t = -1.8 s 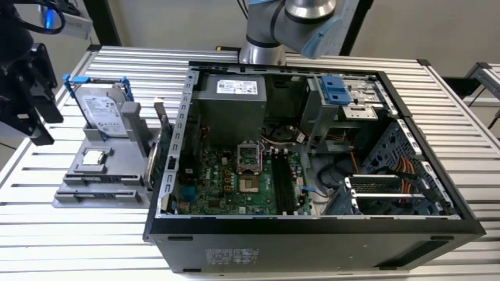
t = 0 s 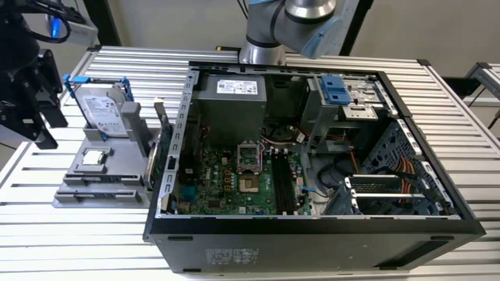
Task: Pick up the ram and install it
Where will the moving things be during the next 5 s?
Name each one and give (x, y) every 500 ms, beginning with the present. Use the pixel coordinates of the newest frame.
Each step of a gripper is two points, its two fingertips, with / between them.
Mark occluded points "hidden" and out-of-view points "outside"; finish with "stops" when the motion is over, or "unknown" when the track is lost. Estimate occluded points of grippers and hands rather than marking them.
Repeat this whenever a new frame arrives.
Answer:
gripper: (62, 109)/(41, 155) (64, 111)/(43, 156) (65, 111)/(43, 157) (66, 113)/(45, 158) (67, 115)/(46, 160) (67, 117)/(47, 162) (68, 119)/(48, 164) (69, 121)/(49, 166) (70, 123)/(50, 168) stops

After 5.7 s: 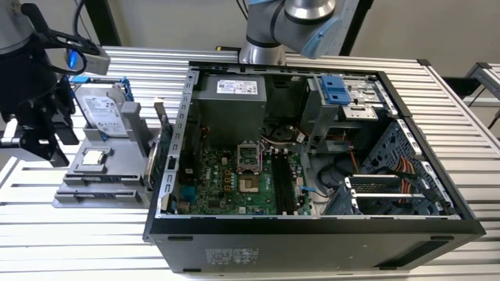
gripper: (73, 129)/(53, 173) (75, 130)/(55, 174) (76, 132)/(56, 176) (77, 134)/(58, 178) (78, 136)/(60, 179) (80, 137)/(61, 181) (81, 139)/(63, 183) (83, 141)/(64, 185) (84, 143)/(66, 186) stops

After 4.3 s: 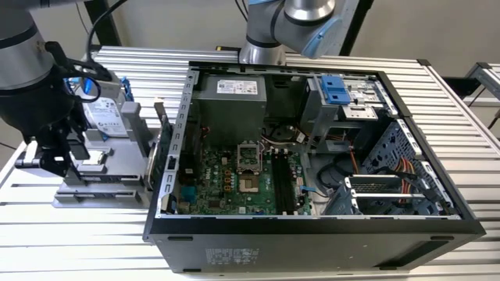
gripper: (85, 144)/(67, 187) (86, 145)/(68, 189) (87, 147)/(69, 190) (88, 148)/(71, 191) (89, 150)/(72, 193) (90, 151)/(73, 194) (91, 152)/(74, 195) (92, 154)/(75, 196) (93, 155)/(77, 198) stops

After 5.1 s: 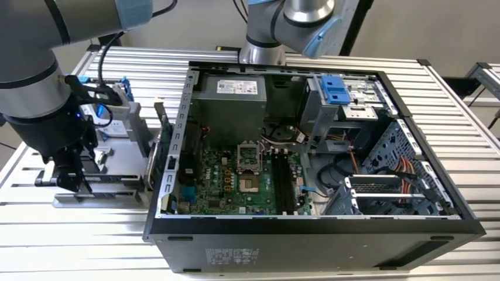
gripper: (95, 159)/(78, 201) (96, 160)/(79, 202) (97, 162)/(81, 204) (98, 163)/(82, 205) (98, 164)/(82, 206) (100, 166)/(83, 208) (101, 168)/(84, 209) (102, 169)/(85, 211) (103, 171)/(86, 212) stops

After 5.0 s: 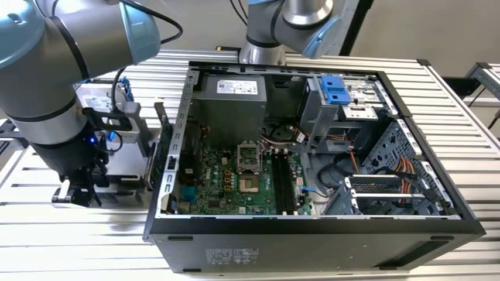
gripper: (105, 174)/(89, 214) (105, 174)/(89, 215) (106, 174)/(90, 215) (106, 174)/(90, 214) (106, 174)/(90, 214) (106, 174)/(90, 214) (106, 174)/(90, 214) (104, 182)/(94, 208) (101, 197)/(101, 197) stops

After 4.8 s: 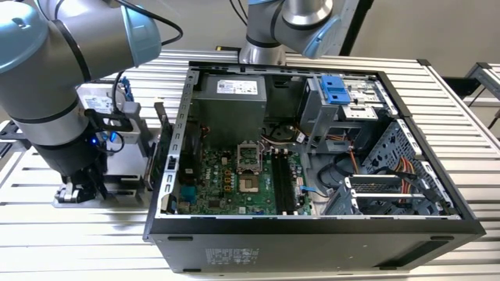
RAM stick: (96, 194) (96, 193) (95, 192) (94, 192) (93, 191) (92, 190) (91, 190) (90, 189) (90, 188) stops
gripper: (101, 197)/(101, 197) (100, 196)/(100, 196) (100, 195)/(100, 195) (99, 195)/(99, 195) (99, 194)/(99, 194) (98, 193)/(98, 193) (97, 192)/(97, 192) (97, 191)/(97, 191) stops

